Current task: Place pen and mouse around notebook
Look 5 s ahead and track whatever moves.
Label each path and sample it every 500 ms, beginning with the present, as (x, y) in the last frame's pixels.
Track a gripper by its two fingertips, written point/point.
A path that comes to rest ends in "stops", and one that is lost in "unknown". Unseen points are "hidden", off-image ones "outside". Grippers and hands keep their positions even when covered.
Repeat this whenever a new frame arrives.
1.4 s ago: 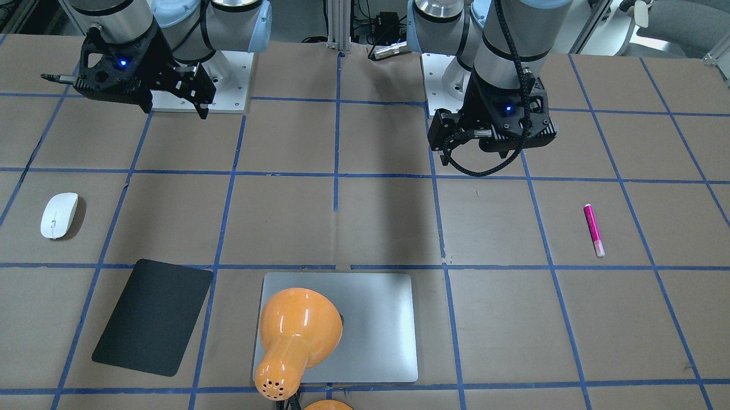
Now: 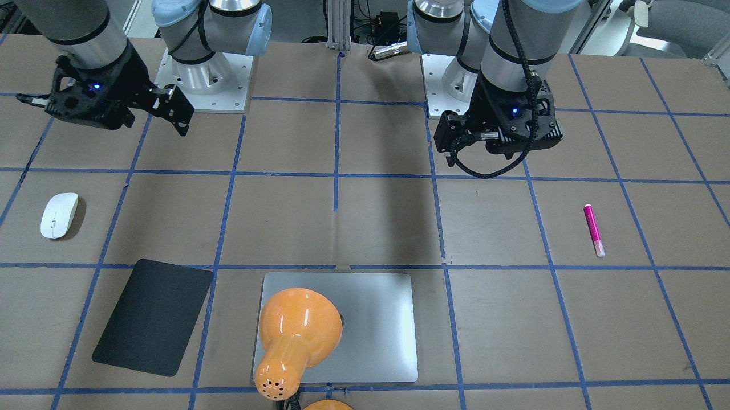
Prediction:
pink pen: (593, 230) (593, 230) (593, 230) (593, 230) (593, 230) (593, 230) (593, 230) (581, 227) (523, 215) (468, 211) (413, 209)
robot's left gripper: (516, 159)/(464, 164) (592, 170)/(541, 171) (635, 191)/(589, 187) (625, 209)/(586, 204) (614, 222)/(581, 217) (601, 228)/(584, 226) (598, 227)/(589, 227) (572, 220)/(563, 222) (518, 209)/(510, 213) (452, 204)/(445, 210) (388, 202)/(383, 210)
robot's right gripper: (162, 141)/(113, 131) (98, 180)/(50, 170) (61, 207)/(12, 199) (47, 217)/(0, 213) (60, 225)/(15, 223) (71, 223)/(29, 221) (78, 221)/(37, 220) (79, 220)/(40, 219) (80, 219)/(46, 218) (80, 218)/(51, 218) (74, 218)/(48, 217)

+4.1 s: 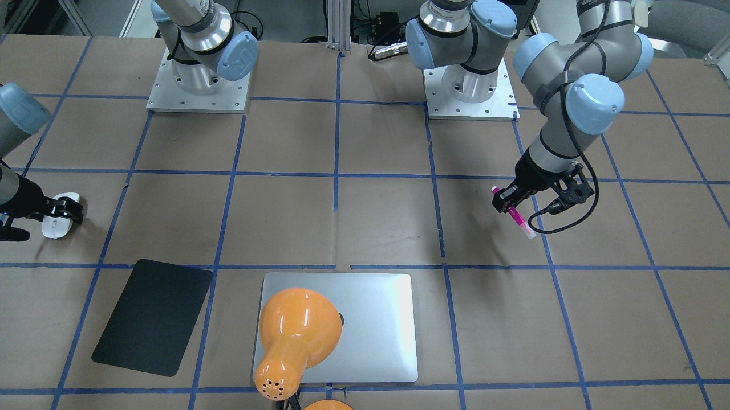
white computer mouse: (59, 215) (56, 218) (53, 220) (58, 234) (86, 276) (114, 319) (133, 331) (142, 324) stops
pink pen: (514, 213) (460, 211) (405, 209) (363, 209) (354, 215) (344, 222) stops
robot's left gripper: (509, 208)/(501, 212) (442, 203)/(436, 209) (381, 202)/(377, 210) (331, 206)/(330, 215) (321, 211)/(320, 221) (333, 217)/(332, 226) (340, 207)/(332, 237) (372, 171)/(342, 202) (446, 139)/(399, 150) (473, 138)/(423, 139) (489, 161)/(437, 161)
robot's right gripper: (80, 218)/(47, 218) (79, 218)/(51, 218) (73, 219)/(46, 218) (67, 241)/(39, 238) (96, 285)/(66, 281) (132, 335)/(102, 330) (150, 339)/(122, 333) (159, 325)/(130, 320) (159, 328)/(114, 321) (164, 270)/(112, 264) (186, 181)/(132, 172)

